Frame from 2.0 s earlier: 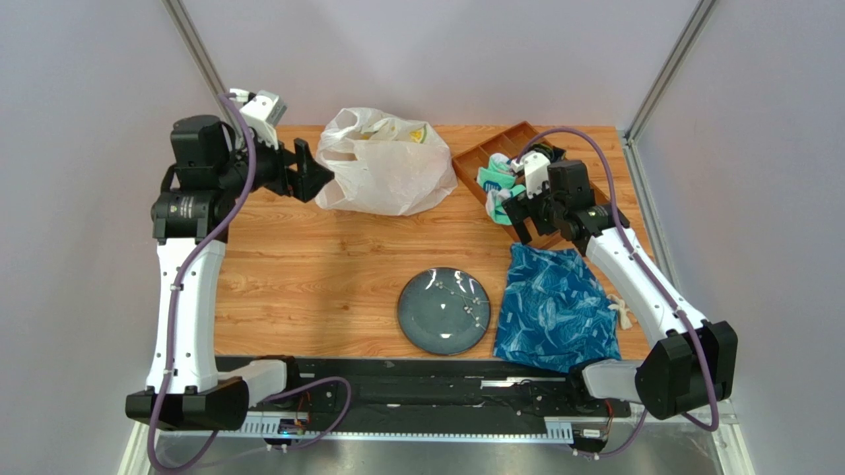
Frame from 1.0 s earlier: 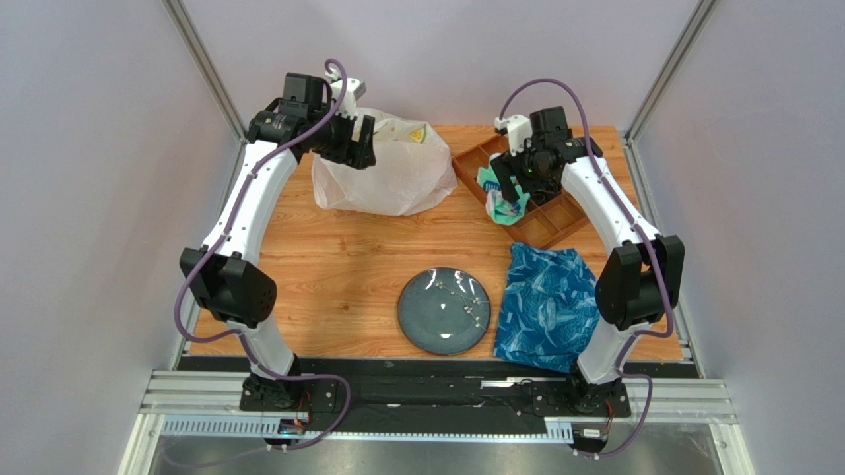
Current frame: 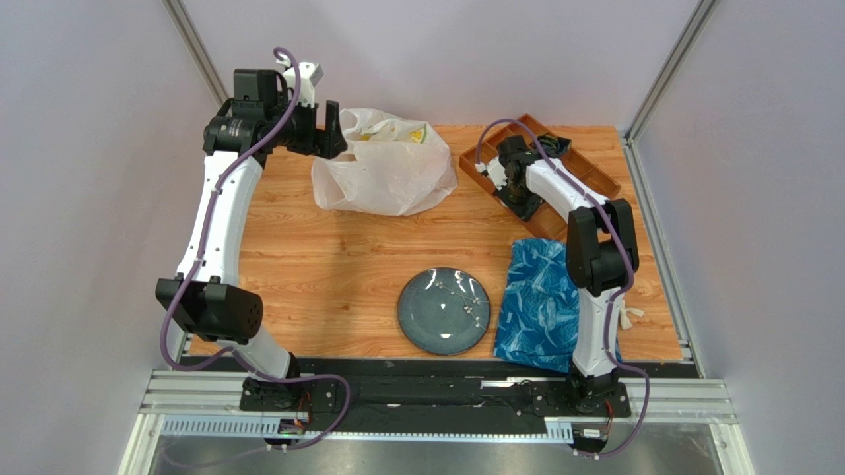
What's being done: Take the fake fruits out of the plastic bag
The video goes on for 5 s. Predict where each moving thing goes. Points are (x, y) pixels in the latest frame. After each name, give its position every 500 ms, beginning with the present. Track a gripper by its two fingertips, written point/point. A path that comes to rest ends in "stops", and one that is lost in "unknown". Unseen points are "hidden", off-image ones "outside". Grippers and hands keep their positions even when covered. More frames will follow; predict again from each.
white plastic bag: (384, 164) (384, 164) (382, 162) (383, 162) (389, 169) (395, 175) (395, 179) (408, 186) (409, 195) stops
yellow banana bunch: hidden hidden (371, 145) (371, 145) (368, 160) (374, 180) (383, 190) (390, 192) (392, 195) stops
robot's left gripper: (314, 138)/(347, 145) (313, 140)/(347, 147) (314, 122)/(346, 135) (333, 136)/(335, 138) (330, 144)/(330, 144) (341, 156)/(341, 156) (343, 186)/(343, 186) (344, 210)/(344, 210) (350, 224)/(350, 224) stops
robot's right gripper: (526, 220)/(526, 220) (543, 221)/(546, 219) (459, 212)/(479, 189) (428, 189)/(449, 173) (377, 195)/(394, 173) (370, 209)/(387, 180) (414, 203)/(431, 179) (472, 190)/(474, 189) (440, 197)/(457, 174) (406, 221)/(411, 210) (404, 214)/(406, 200)

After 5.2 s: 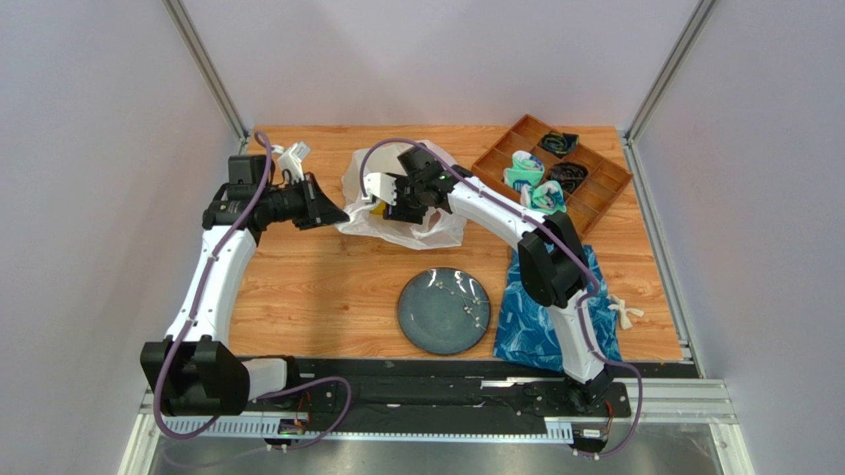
white plastic bag: (404, 198) (402, 196) (403, 193) (403, 190) (400, 186) (399, 186) (397, 187) (397, 188) (396, 189) (392, 192) (392, 170)
yellow banana bunch: (392, 202) (393, 202) (401, 198) (418, 193) (426, 230) (423, 284) (427, 306) (434, 311) stops
large yellow banana: hidden hidden hidden hidden hidden (408, 202) (408, 203) (409, 203) (403, 205) (387, 211) hidden
red-orange fake fruit: hidden hidden hidden (447, 197) (430, 191) (424, 196) (424, 197) (424, 197) (424, 197) hidden hidden
robot's left gripper: (348, 217)/(348, 217) (348, 213)/(348, 213) (348, 180)/(348, 180) (336, 168)/(336, 168) (335, 151)/(335, 151) (332, 160)/(332, 160) (328, 165)/(328, 165) (329, 169)/(329, 169) (333, 183)/(333, 183) (331, 193)/(331, 193) (331, 146)/(331, 146)
robot's right gripper: (405, 217)/(405, 196) (406, 201)/(406, 194) (413, 197)/(413, 191) (442, 212)/(442, 206) (469, 263)/(468, 255) (454, 327)/(453, 321) (443, 333)/(443, 327) (433, 342)/(436, 306) (415, 274)/(425, 232) (411, 218)/(427, 185) (432, 139)/(432, 139)

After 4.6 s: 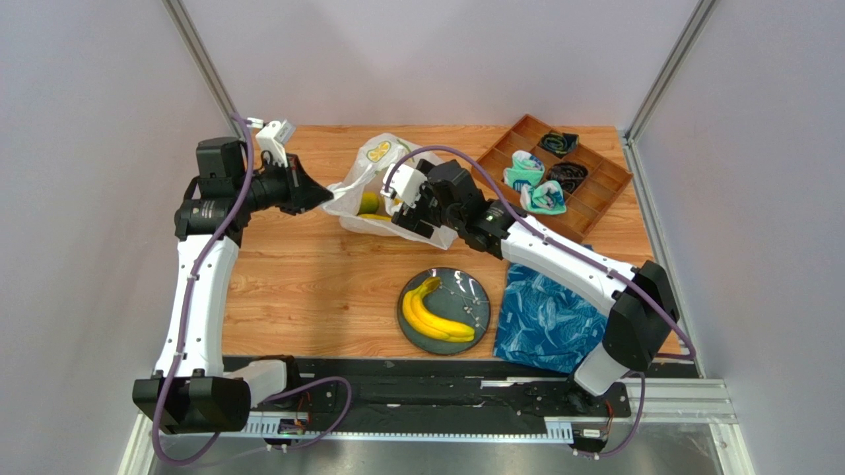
white plastic bag: (392, 193) (392, 164) (405, 192) (417, 228) (417, 227) (415, 230) (416, 236) (417, 238) (417, 234) (414, 219) (416, 208)
large yellow banana: (385, 211) hidden hidden (418, 226) (420, 225) (420, 229) (408, 238) (405, 241) (409, 240) hidden hidden
green fake fruit: (370, 203) hidden hidden hidden hidden (384, 222) hidden hidden hidden hidden hidden
robot's left gripper: (331, 194)/(331, 194) (331, 137)/(331, 137) (328, 68)/(328, 68) (358, 242)/(358, 242) (360, 228)/(360, 228) (359, 222)/(359, 222) (348, 237)/(348, 237) (348, 242)/(348, 242) (349, 237)/(349, 237) (349, 225)/(349, 225) (348, 225)/(348, 225)
robot's right gripper: (412, 216)/(428, 183) (432, 130)/(432, 130) (455, 92)/(455, 92) (476, 244)/(500, 213) (416, 211)/(431, 169) (382, 227)/(382, 226) (439, 266)/(439, 266) (440, 252)/(440, 249) (436, 250)/(433, 235) (436, 235)/(429, 219) (444, 220)/(443, 217)

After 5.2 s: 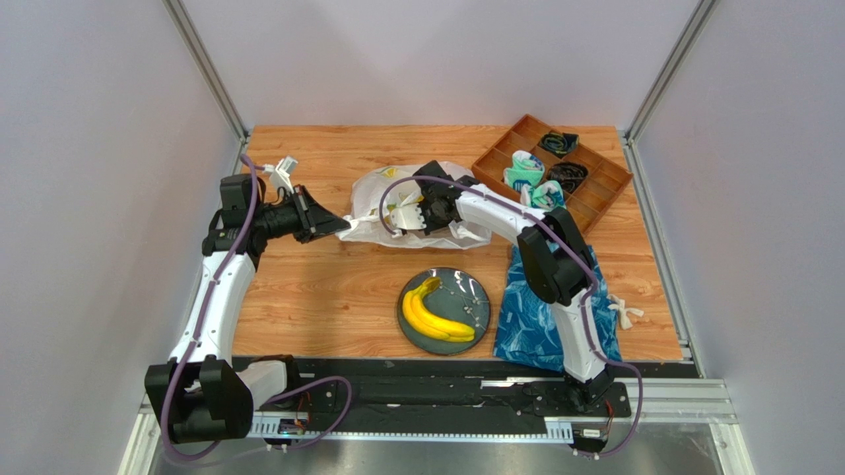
white plastic bag: (419, 207) (422, 209) (417, 211) (412, 207) (409, 188) (420, 177) (409, 176) stops
large yellow banana: hidden (400, 214) (400, 214) (399, 215) (406, 183) (400, 162) (413, 202) (454, 288) (448, 297) (453, 297) (457, 296)
small yellow banana: hidden (422, 208) hidden hidden (395, 205) (400, 203) hidden hidden (397, 201) stops
red-orange fake fruit: hidden (452, 216) hidden (450, 210) hidden (453, 191) hidden (448, 190) (433, 182) stops
robot's left gripper: (348, 224)/(348, 224) (348, 221)/(348, 221) (350, 210)/(350, 210) (353, 200)/(353, 200) (353, 196)/(353, 196) (353, 182)/(353, 182) (352, 149)/(352, 149) (351, 152)/(351, 152) (349, 163)/(349, 163) (349, 165)/(349, 165) (352, 173)/(352, 173)
robot's right gripper: (443, 216)/(443, 216) (429, 206)/(429, 205) (421, 217)/(420, 207) (429, 219)/(422, 202) (438, 190)/(435, 185) (431, 188)/(430, 182) (444, 229)/(442, 222) (485, 309)/(483, 303) (476, 312)/(473, 307) (486, 318)/(469, 292) (452, 236)/(449, 197)

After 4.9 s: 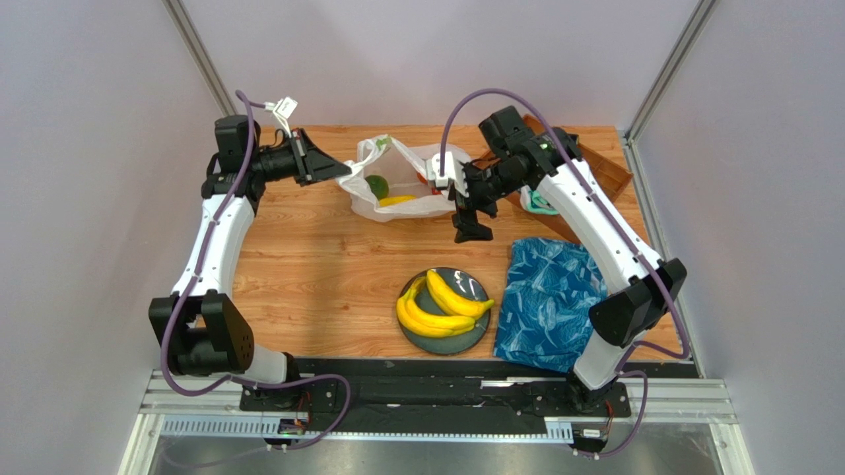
white plastic bag: (408, 179) (413, 186) (407, 183) (413, 138) (419, 214) (419, 217) (415, 219) (408, 217) (406, 213) (419, 208) (413, 202)
small yellow banana: (397, 202) (395, 205) hidden hidden (415, 211) (402, 213) (400, 216) (399, 218) (399, 217) (405, 204) (436, 239)
red-orange fake fruit: (432, 182) hidden (424, 175) hidden (430, 211) hidden hidden hidden hidden (440, 199) hidden
robot's left gripper: (351, 169)/(351, 169) (351, 182)/(351, 182) (351, 178)/(351, 178) (342, 93)/(342, 93) (360, 229)/(360, 229) (360, 205)/(360, 205) (360, 209)/(360, 209) (362, 215)/(362, 215) (362, 216)/(362, 216) (363, 201)/(363, 201) (360, 180)/(360, 180)
robot's right gripper: (456, 241)/(450, 202) (411, 210)/(412, 206) (429, 183)/(430, 181) (466, 116)/(467, 115) (474, 231)/(480, 224) (432, 214)/(439, 203) (416, 225)/(416, 219) (406, 225)/(406, 202) (402, 224)/(400, 208) (407, 221)/(406, 207) (429, 241)/(430, 226)

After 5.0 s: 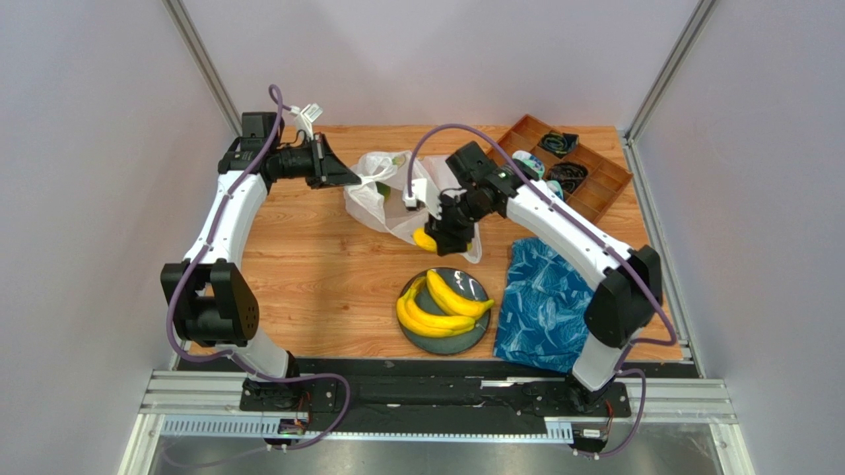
white plastic bag: (412, 202) (408, 197) (408, 198) (408, 192) (414, 196) (412, 195) (400, 179) (397, 177) (397, 181) (401, 186) (395, 204)
small yellow banana: (438, 243) (474, 273) (471, 292) stops
red-orange fake fruit: hidden hidden hidden (433, 186) hidden hidden (420, 179) (423, 177) (415, 178) (424, 179) (425, 199)
robot's left gripper: (360, 180)/(360, 180) (360, 179)/(360, 179) (359, 181)/(359, 181) (360, 182)/(360, 182) (361, 182)/(361, 182) (364, 181)/(364, 181) (369, 192)/(369, 192) (373, 198)/(373, 198) (373, 204)/(373, 204) (368, 211)/(368, 211) (361, 235)/(361, 235)
robot's right gripper: (439, 252)/(440, 237) (471, 282)/(474, 270) (462, 302)/(475, 284) (458, 247)/(469, 219) (414, 204)/(422, 188) (411, 198)/(419, 185) (421, 182)/(442, 157) (422, 187)/(443, 163) (431, 181)/(437, 174) (459, 220)/(463, 214) (447, 224)/(452, 214)

